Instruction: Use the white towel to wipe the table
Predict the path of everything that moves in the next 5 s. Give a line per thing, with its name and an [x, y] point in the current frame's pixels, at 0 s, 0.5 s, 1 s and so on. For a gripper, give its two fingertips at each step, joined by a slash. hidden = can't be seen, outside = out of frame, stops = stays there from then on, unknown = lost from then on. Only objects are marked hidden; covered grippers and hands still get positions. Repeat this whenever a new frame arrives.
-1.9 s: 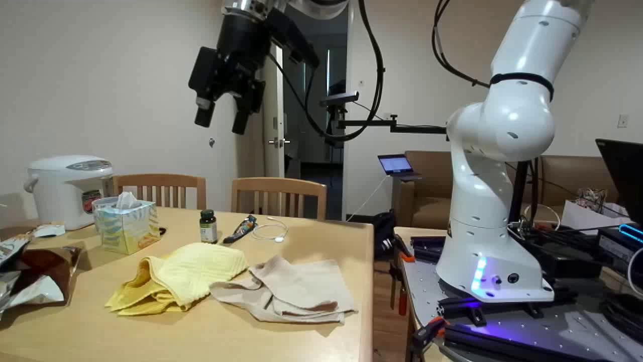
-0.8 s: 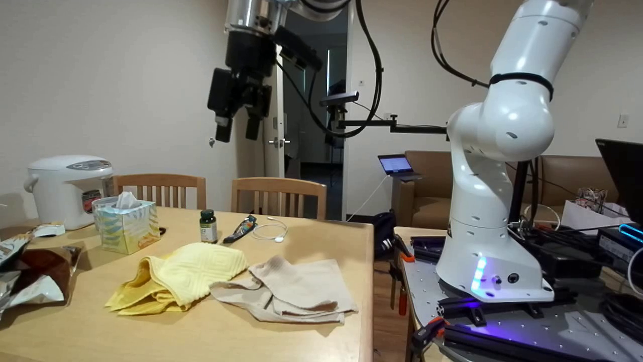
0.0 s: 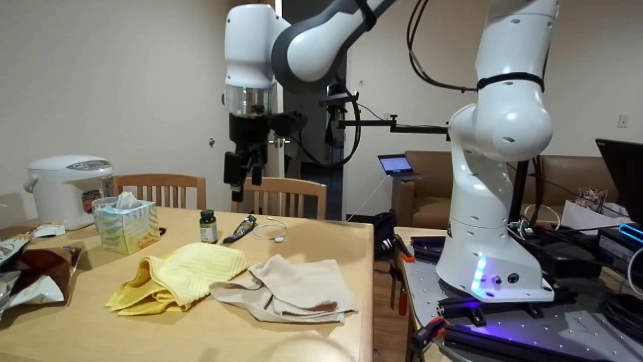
white towel: [291, 291] [291, 291] [291, 291] [291, 291] [291, 291] [291, 292] [290, 295] [289, 297] [296, 298] [309, 300] [317, 298]
gripper: [256, 184]/[238, 200] [256, 197]/[240, 213] [258, 208]/[243, 225] [262, 241]/[246, 257] [279, 257]/[264, 274] [276, 273]/[261, 293] [271, 303]/[260, 324] [268, 307]/[263, 316] [274, 300]/[274, 300] [284, 292]/[284, 292] [299, 280]/[299, 280]

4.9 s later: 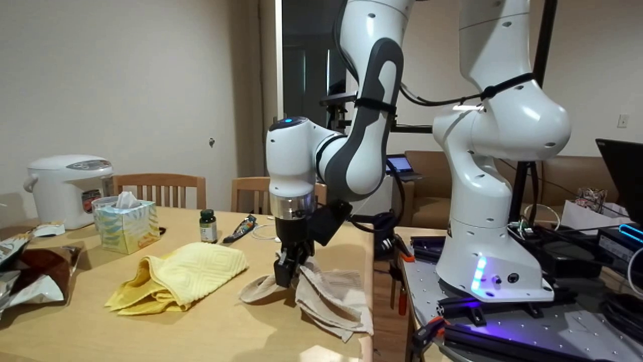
gripper: [297, 282]/[297, 282] [302, 271]/[301, 272] [305, 269]/[295, 282] [306, 265]/[289, 288] [296, 276]/[279, 300] [290, 291]/[282, 304] [286, 301]/[285, 302] [290, 299]/[284, 309] [295, 286]/[283, 309] [289, 277]/[277, 307] [296, 276]/[284, 305]

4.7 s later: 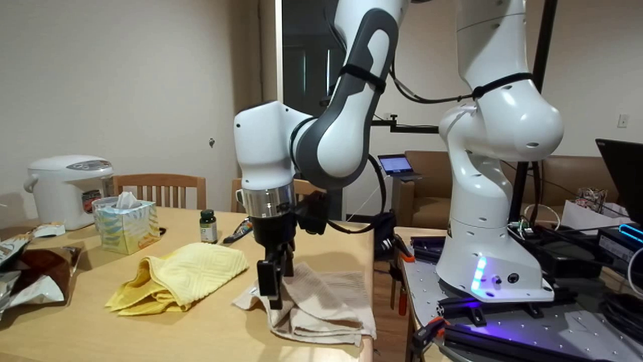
white towel: [313, 306] [313, 306] [313, 306] [313, 306] [309, 306] [309, 306] [309, 305] [315, 299] [320, 293] [325, 285] [330, 279]
gripper: [289, 277]/[277, 307] [297, 274]/[286, 303] [290, 275]/[276, 301] [288, 294]/[271, 312] [280, 307]/[274, 313] [277, 310]/[277, 310] [278, 309]/[277, 309] [283, 298]/[283, 299] [288, 284]/[287, 285] [292, 272]/[292, 272] [304, 261]/[304, 261]

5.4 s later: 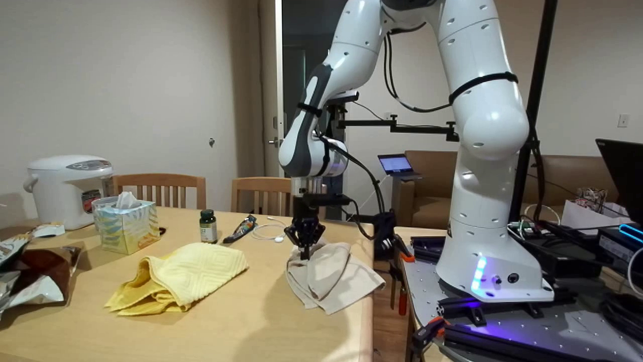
white towel: [331, 277] [336, 286] [332, 292] [332, 286] [334, 274] [334, 271] [334, 269] [326, 273] [315, 281] [303, 289] [308, 283]
gripper: [305, 260]/[305, 260] [304, 277]/[304, 277] [302, 290]/[302, 290] [304, 293]/[304, 294] [305, 266]/[305, 267] [316, 246]/[316, 246] [318, 255]/[318, 255] [293, 287]/[293, 288] [268, 295]/[268, 295] [272, 292]/[272, 292] [284, 287]/[284, 287]

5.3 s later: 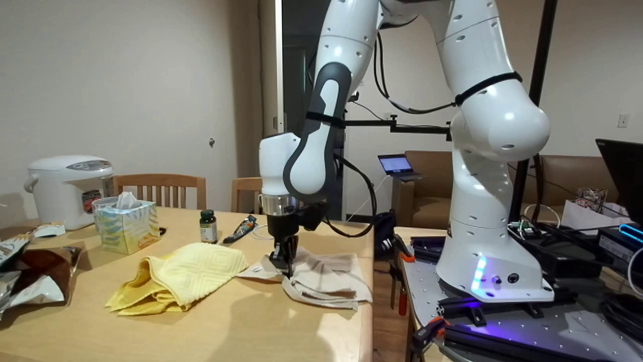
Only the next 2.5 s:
white towel: [312, 279] [326, 261] [334, 253] stops
gripper: [288, 279]/[288, 279] [305, 258]/[305, 258] [317, 247]/[317, 248] [313, 245]/[310, 248] [303, 232]/[294, 241] [304, 223]/[292, 234]

